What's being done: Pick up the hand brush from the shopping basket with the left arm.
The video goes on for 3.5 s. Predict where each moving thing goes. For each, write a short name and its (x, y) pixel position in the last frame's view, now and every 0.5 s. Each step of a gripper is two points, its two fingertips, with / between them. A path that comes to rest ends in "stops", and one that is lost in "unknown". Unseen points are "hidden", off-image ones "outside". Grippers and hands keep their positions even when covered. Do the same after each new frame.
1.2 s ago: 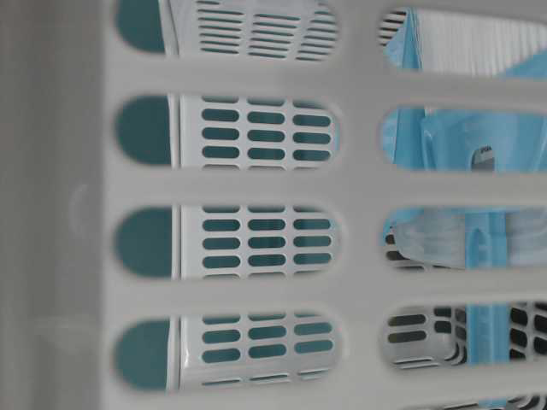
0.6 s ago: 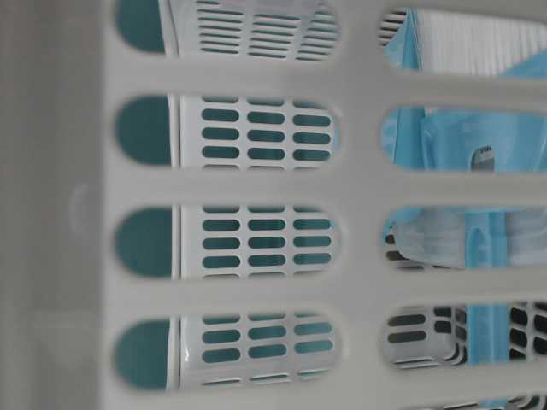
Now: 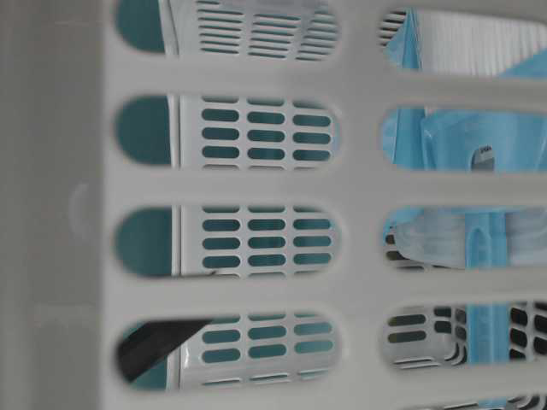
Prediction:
blue hand brush with white bristles: (485, 167) (483, 168) (481, 169) (482, 174) (483, 179) (485, 185) (297, 149) hidden
black robot gripper: (219, 272)/(239, 295) (332, 270)/(378, 301) (445, 269)/(516, 306) (466, 274)/(534, 303) (466, 281)/(524, 297) (466, 287)/(515, 291) (287, 259)/(327, 269) outside

